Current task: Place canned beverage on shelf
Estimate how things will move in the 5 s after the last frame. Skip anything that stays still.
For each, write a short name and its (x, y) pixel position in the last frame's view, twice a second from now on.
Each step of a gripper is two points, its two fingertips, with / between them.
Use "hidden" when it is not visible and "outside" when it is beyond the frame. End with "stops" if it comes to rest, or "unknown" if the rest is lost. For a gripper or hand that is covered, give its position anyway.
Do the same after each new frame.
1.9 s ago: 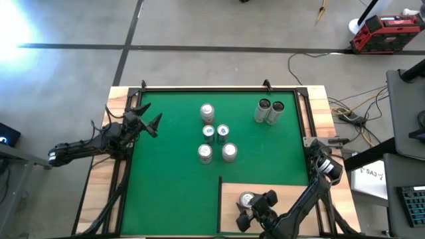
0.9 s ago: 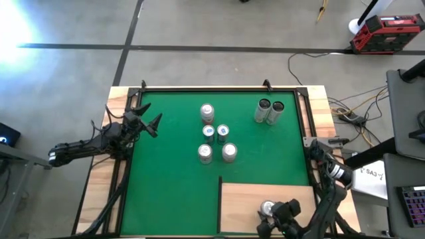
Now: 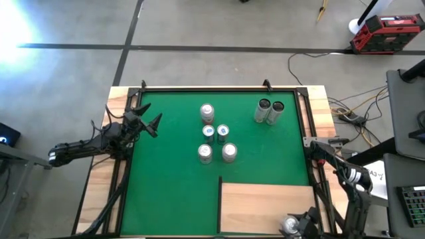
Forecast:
silver beverage can: (290, 224) (286, 221) (283, 218) stops
robot's right gripper: (281, 232)/(288, 218) (277, 227)/(286, 214) (275, 225)/(286, 212) (279, 232)/(293, 223) outside outside outside (274, 236)/(295, 238) (277, 223)/(298, 226) (275, 223)/(295, 225) (276, 223)/(293, 225)

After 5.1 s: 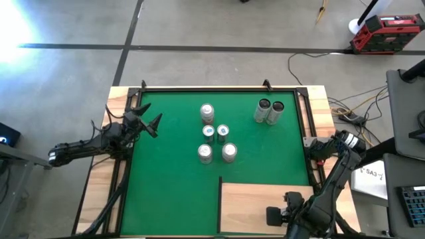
silver beverage can: (282, 218) (290, 218) (300, 220) (303, 221) (305, 221) stops
robot's right gripper: (277, 223)/(293, 225) (285, 226)/(301, 228) (295, 227)/(311, 226) (298, 230)/(314, 228) (301, 232)/(317, 229) (304, 233)/(319, 227) (307, 233)/(320, 225) (304, 235)/(316, 226) (304, 236)/(318, 227) (304, 237)/(319, 228) (303, 233)/(319, 225)

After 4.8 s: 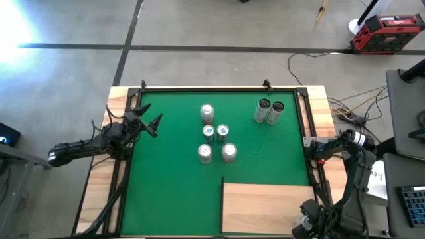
robot's right gripper: (304, 238)/(319, 229) (300, 226)/(315, 218) (277, 208)/(292, 200) (256, 180)/(272, 175) (233, 159)/(248, 156) (215, 154)/(228, 153) (206, 153)/(218, 150) (213, 156)/(224, 149) (218, 154)/(230, 147) (222, 153)/(235, 147) (222, 156)/(234, 150)

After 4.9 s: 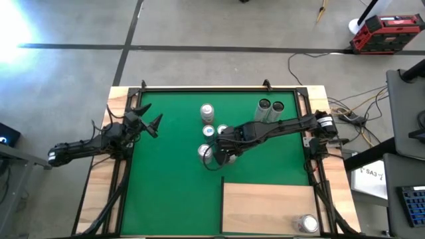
silver beverage can: (229, 154) (229, 154) (230, 153) (229, 155) (228, 153) (233, 157) hidden hidden hidden (283, 220) (285, 223)
robot's right gripper: (222, 156)/(234, 149) (221, 155)/(234, 149) (223, 154)/(236, 148) (223, 156)/(236, 150) (222, 156)/(234, 151) (223, 158)/(235, 154) (234, 164)/(247, 161) (246, 185)/(260, 183) (262, 211)/(277, 210) (276, 226)/(291, 226) (278, 230)/(293, 228)

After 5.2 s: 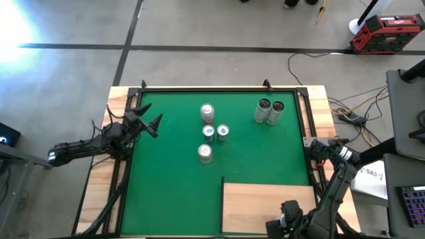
robot's right gripper: (278, 230)/(293, 228) (278, 231)/(294, 228) (274, 230)/(292, 226) (273, 218)/(292, 215) (265, 191)/(281, 189) (270, 151)/(283, 152) (266, 131)/(283, 138) (267, 116)/(280, 128) (273, 107)/(282, 122) (274, 99)/(279, 114) (273, 100)/(277, 115)

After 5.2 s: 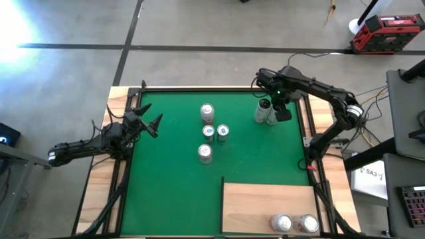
tall white can with black lid: (275, 113) (276, 114) (280, 120) (284, 143) (288, 158) (291, 167) (292, 171) (294, 174) (299, 183) (302, 190) (301, 193)
robot's right gripper: (274, 101)/(277, 115) (276, 103)/(279, 112) (280, 110)/(286, 119) (282, 134)/(293, 140) (286, 152)/(298, 155) (286, 161)/(299, 163) (291, 165)/(303, 166) (293, 169)/(305, 168) (301, 179)/(312, 176) (303, 189)/(314, 185) (303, 193)/(314, 190)

